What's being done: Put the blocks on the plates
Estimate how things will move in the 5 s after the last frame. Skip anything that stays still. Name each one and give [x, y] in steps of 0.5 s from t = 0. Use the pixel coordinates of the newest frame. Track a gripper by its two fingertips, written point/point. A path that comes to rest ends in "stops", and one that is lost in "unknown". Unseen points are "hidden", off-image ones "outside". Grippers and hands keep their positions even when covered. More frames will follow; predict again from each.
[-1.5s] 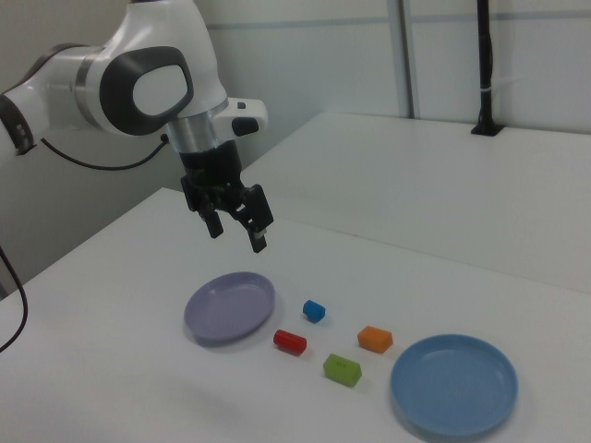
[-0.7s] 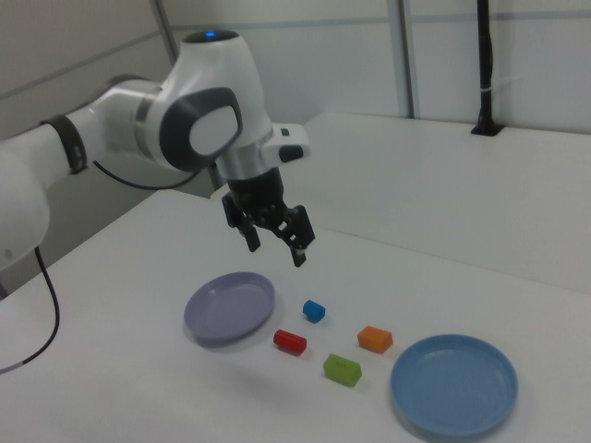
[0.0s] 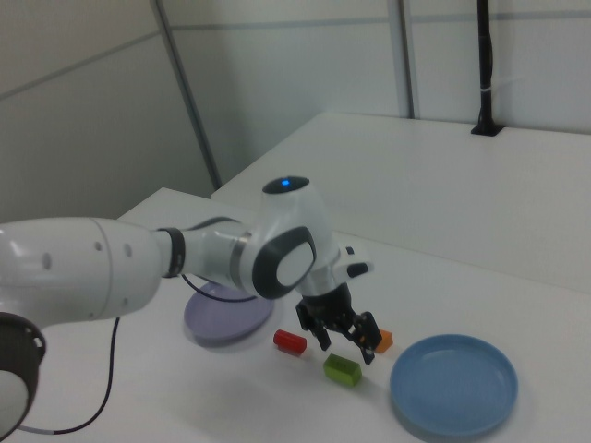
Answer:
green block: [343, 370] [343, 370] [343, 371] [345, 362] [351, 341] [394, 356] [414, 367] [428, 377] stops
gripper: [368, 359]/[328, 347] [376, 361]/[336, 350] [366, 377]/[325, 365] [359, 380]/[330, 372] [368, 350]/[338, 343] [406, 362]/[373, 352] [447, 386]/[414, 376] [452, 385]/[410, 373] [445, 353]/[400, 339] [391, 328]/[354, 312] [393, 347]/[356, 330]

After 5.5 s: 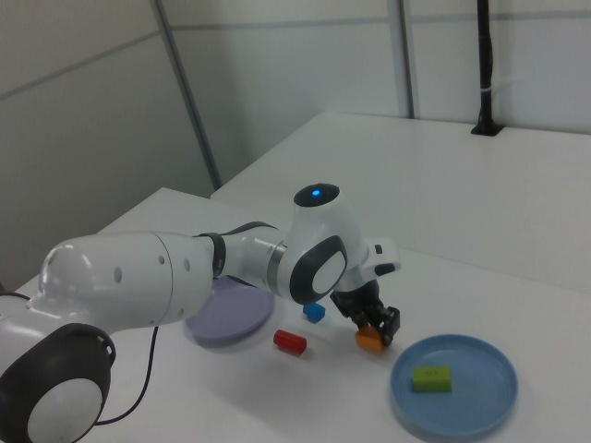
orange block: [372, 339] [400, 347] [428, 355] [456, 363] [456, 358] stops
small blue block: [314, 311] [314, 311] [314, 311] [314, 311] [314, 311] [314, 311] [314, 311] [314, 311] [297, 305] [268, 293] [241, 286]
gripper: [389, 342]/[367, 333] [427, 331]/[403, 320] [472, 362]/[447, 350] [472, 363]/[442, 348] [449, 328]/[407, 309] [373, 302]/[341, 281] [333, 308]/[306, 287] [330, 319]/[305, 302] [320, 317]/[308, 310] [308, 303]/[296, 296] [248, 293]/[235, 288]

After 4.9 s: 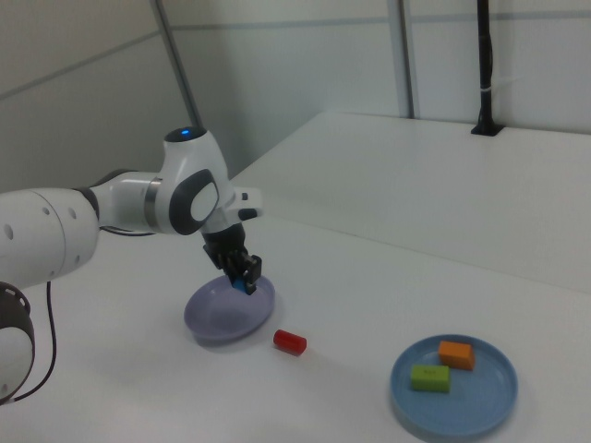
small blue block: [243, 283] [233, 305] [224, 322] stops
red cylindrical block: [290, 342] [290, 342] [290, 342] [291, 342] [292, 342] [281, 331] [255, 307] [235, 291] [242, 302] [248, 311] [248, 311]
gripper: [252, 291]/[240, 285] [241, 307]/[226, 303] [252, 306]/[223, 296] [294, 325]/[264, 315] [304, 344]/[271, 336] [307, 348]/[282, 342] [286, 304]/[262, 299] [247, 300]/[226, 295] [256, 313]/[231, 308] [271, 279]/[243, 272] [311, 261]/[281, 247]

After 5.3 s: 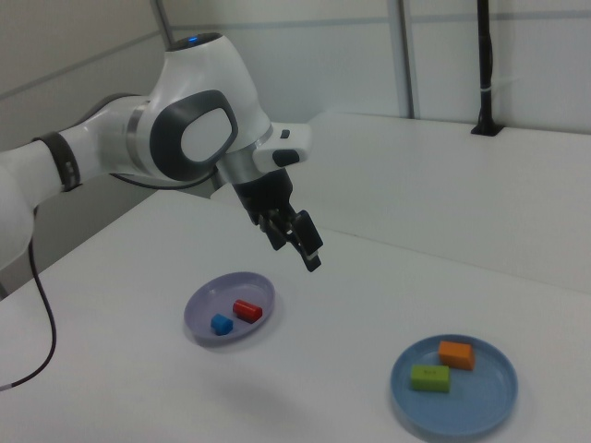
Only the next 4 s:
gripper: [314, 267]/[282, 248] [304, 279]/[269, 256] [303, 283]/[264, 259] [298, 290]/[257, 270] [306, 289]/[264, 268] stops

